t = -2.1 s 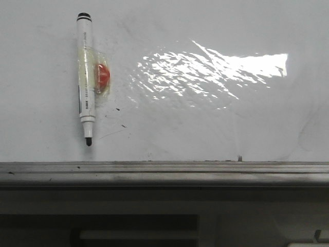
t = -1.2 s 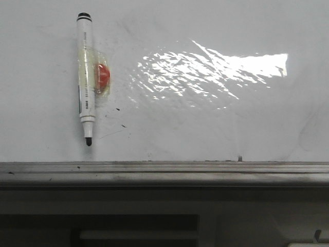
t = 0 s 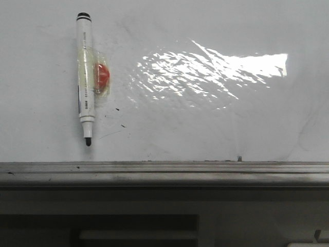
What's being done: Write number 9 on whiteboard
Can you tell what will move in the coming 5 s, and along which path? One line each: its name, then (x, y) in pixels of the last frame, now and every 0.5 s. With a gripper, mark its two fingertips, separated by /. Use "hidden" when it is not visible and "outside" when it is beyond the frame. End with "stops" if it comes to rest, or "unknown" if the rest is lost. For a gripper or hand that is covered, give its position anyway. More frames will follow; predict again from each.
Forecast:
white marker with taped red magnet: (87, 78) (87, 78) (87, 78) (93, 80) (118, 91) (130, 102) (130, 102) (130, 100) (122, 104) (173, 67) (223, 30)
left gripper: outside outside (76, 114)/(47, 125) (102, 122)/(82, 121) (90, 155)/(85, 125) (93, 151)/(93, 121) (93, 151)/(93, 121) (92, 149)/(91, 117) (84, 144)/(90, 109) outside outside
right gripper: outside outside outside outside outside (238, 29)/(288, 38) (80, 117)/(121, 100) (90, 111)/(124, 96) (102, 98)/(129, 90) outside outside

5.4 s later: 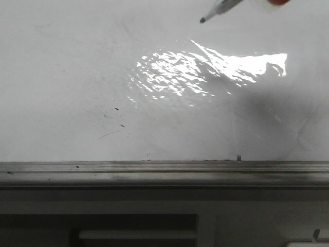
white marker with taped red magnet: (263, 0) (270, 7) (277, 15) (280, 12) (315, 71) (309, 38) (271, 0) (250, 0) (241, 25) (230, 67) (144, 12)
left gripper: outside outside outside outside outside outside (167, 71)/(149, 46) (199, 72)/(178, 46) (205, 107)/(186, 78) (181, 166)/(167, 133) (146, 64)/(125, 63)

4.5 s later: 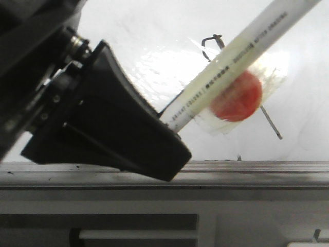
white marker with taped red magnet: (230, 67) (144, 12) (116, 18) (123, 29) (128, 36) (129, 35) (129, 35) (131, 35) (131, 35) (131, 35) (127, 35)
left gripper: (181, 166)/(167, 133) (146, 64)/(125, 63) (130, 61)/(109, 59) (146, 59)/(109, 63) (156, 58)/(109, 65) outside outside outside outside outside outside

